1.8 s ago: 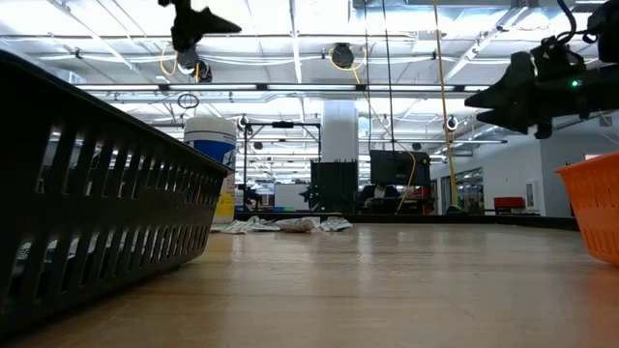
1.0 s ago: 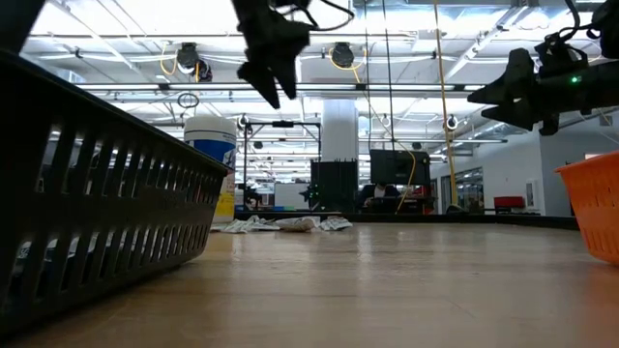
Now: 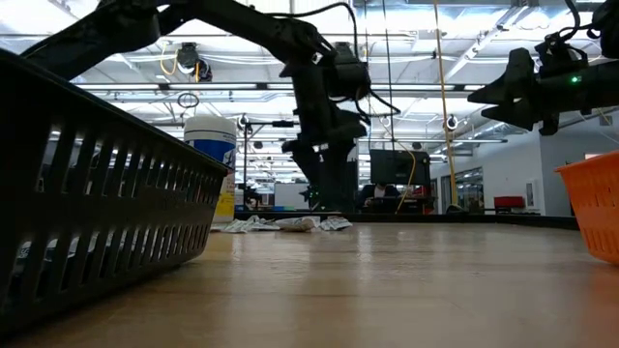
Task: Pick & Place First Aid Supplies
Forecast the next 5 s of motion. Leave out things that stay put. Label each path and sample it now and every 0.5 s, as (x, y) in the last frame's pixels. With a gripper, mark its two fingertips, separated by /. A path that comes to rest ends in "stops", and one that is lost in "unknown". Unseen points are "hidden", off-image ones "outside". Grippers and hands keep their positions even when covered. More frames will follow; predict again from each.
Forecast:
small white packet: (335, 221) (335, 220) (336, 219) (332, 199) (321, 150) hidden hidden hidden hidden hidden hidden
robot's left gripper: (321, 188)/(341, 187) (326, 214)/(346, 216) (334, 218)/(339, 219) (331, 202)/(331, 202) (316, 149)/(317, 149) (266, 81)/(266, 80) (156, 62)/(155, 61) (67, 169)/(63, 169) (127, 113)/(0, 58) (258, 125)/(192, 105) (311, 151)/(295, 147)

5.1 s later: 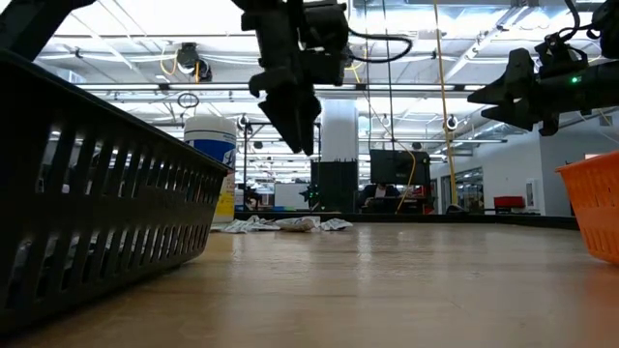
wrapped beige bandage roll: (295, 225) (295, 225) (295, 225) (294, 225) (291, 224) (282, 179) (210, 140) (141, 112) hidden hidden hidden
robot's left gripper: (311, 153)/(298, 150) (312, 188)/(295, 184) (307, 218)/(285, 216) (308, 221)/(292, 222) (301, 222)/(300, 222) (292, 168)/(292, 168) (243, 144)/(243, 144) (134, 100)/(134, 100) (89, 157)/(81, 156) (124, 132)/(24, 97) (238, 110)/(181, 92)

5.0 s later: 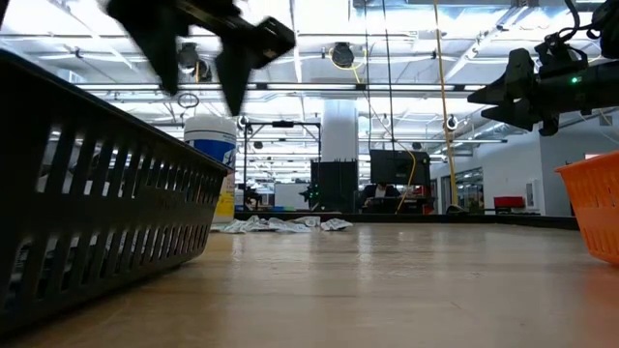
robot's left gripper: (238, 110)/(181, 92) (323, 112)/(303, 110) (337, 156)/(324, 158) (335, 214)/(323, 217) (339, 219)/(330, 221) (338, 232)/(337, 232) (341, 228)/(338, 229) (330, 217)/(320, 219) (352, 210)/(333, 215) (361, 223)/(345, 230) (353, 228)/(352, 228)

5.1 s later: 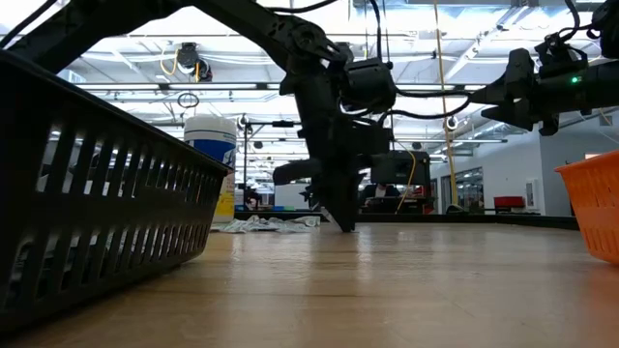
white gauze packet: (338, 221) (313, 155) (275, 140) (239, 99) (150, 47) hidden hidden hidden hidden hidden hidden
robot's left gripper: (350, 226)/(350, 226) (331, 151)/(331, 151) (279, 146)/(279, 146) (255, 116)/(255, 115) (115, 21)/(115, 21) (88, 120)/(88, 120) (89, 160)/(58, 149) (167, 89)/(120, 39) (248, 86)/(217, 59) (270, 135)/(276, 124) (253, 149)/(266, 142)

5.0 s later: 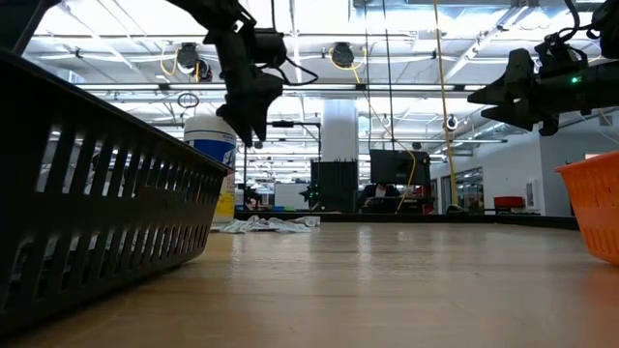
wrapped white gauze roll: (256, 221) (256, 221) (256, 221) (256, 221) (256, 221) (256, 220) (257, 197) (262, 160) (228, 122) (106, 73) (6, 58)
black plastic basket: (102, 191) (102, 191) (99, 192) (87, 194) (75, 196) (71, 194) (75, 189) stops
robot's left gripper: (253, 149)/(266, 142) (245, 156)/(256, 157) (257, 150)/(262, 153) (249, 195)/(250, 197) (257, 217)/(256, 220) (255, 218)/(255, 218) (258, 193)/(258, 193) (261, 155)/(261, 155) (243, 119)/(243, 119) (70, 27)/(70, 27) outside

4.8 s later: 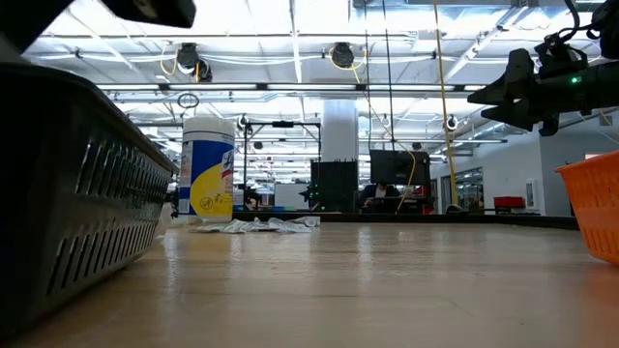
robot's left gripper: outside outside (116, 86)/(9, 34) (259, 105)/(218, 80) (288, 143)/(280, 141) (290, 152)/(289, 150) (297, 183)/(292, 182) (300, 211)/(294, 212) (305, 208)/(299, 211) (305, 210)/(303, 208) (300, 210)/(295, 204)

